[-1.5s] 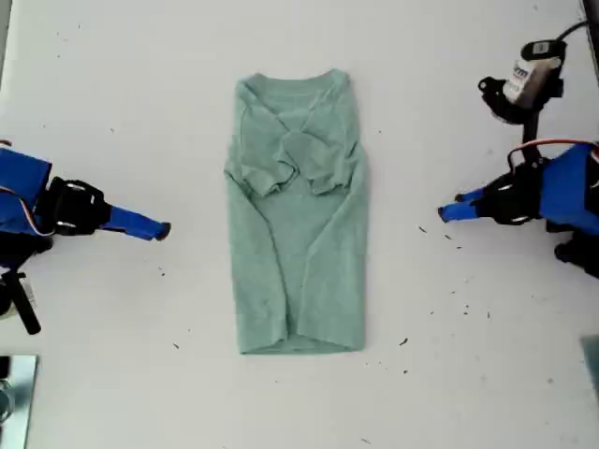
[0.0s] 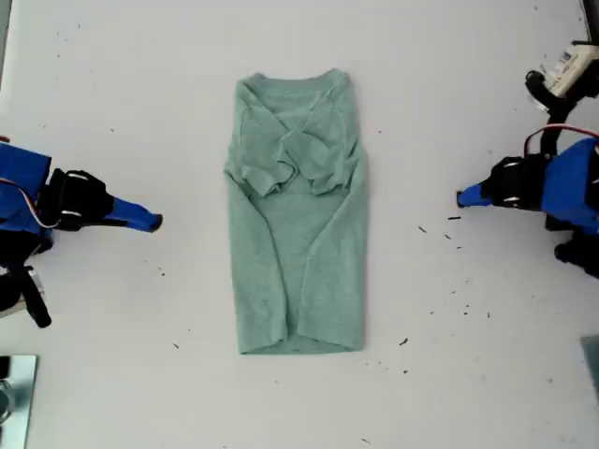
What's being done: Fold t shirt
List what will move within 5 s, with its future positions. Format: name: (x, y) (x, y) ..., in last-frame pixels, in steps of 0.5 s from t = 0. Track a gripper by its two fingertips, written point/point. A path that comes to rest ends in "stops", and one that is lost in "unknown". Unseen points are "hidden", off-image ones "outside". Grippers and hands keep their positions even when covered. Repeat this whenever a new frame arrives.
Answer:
green t-shirt: (297, 215) (297, 215) (297, 215) (297, 215) (297, 215) (297, 215) (299, 215) (299, 214) (295, 235) (289, 232) (288, 183)
robot's left gripper: (149, 227)/(149, 227) (122, 244)/(122, 244) (117, 297)/(129, 300) (139, 314)/(149, 320) (189, 310)/(215, 324) (231, 324)/(261, 341) (231, 315)/(245, 323) (242, 324)/(243, 325) (240, 367)/(241, 367) (243, 355)/(244, 356) (270, 193)/(277, 196)
robot's right gripper: (467, 195)/(464, 195) (455, 202)/(451, 203) (418, 244)/(390, 255) (407, 271)/(361, 293) (390, 284)/(344, 306) (371, 295)/(329, 314) (365, 309)/(356, 313) (360, 315)/(358, 316) (344, 345)/(342, 347) (321, 300)/(319, 301) (301, 147)/(279, 155)

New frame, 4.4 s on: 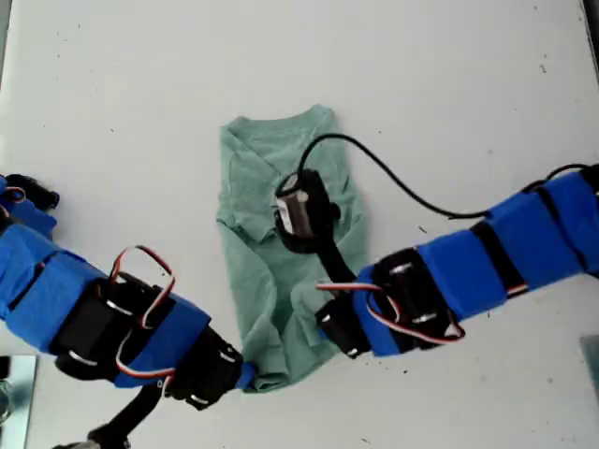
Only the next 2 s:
green t-shirt: (289, 242) (288, 190) (285, 167) stops
robot's left gripper: (239, 378)/(239, 378) (272, 218)/(273, 218) (203, 77)/(226, 74) (165, 153)/(169, 153) (155, 206)/(156, 206)
robot's right gripper: (329, 325)/(326, 327) (305, 167)/(299, 170) (347, 53)/(321, 51) (440, 119)/(430, 118) (460, 195)/(455, 195)

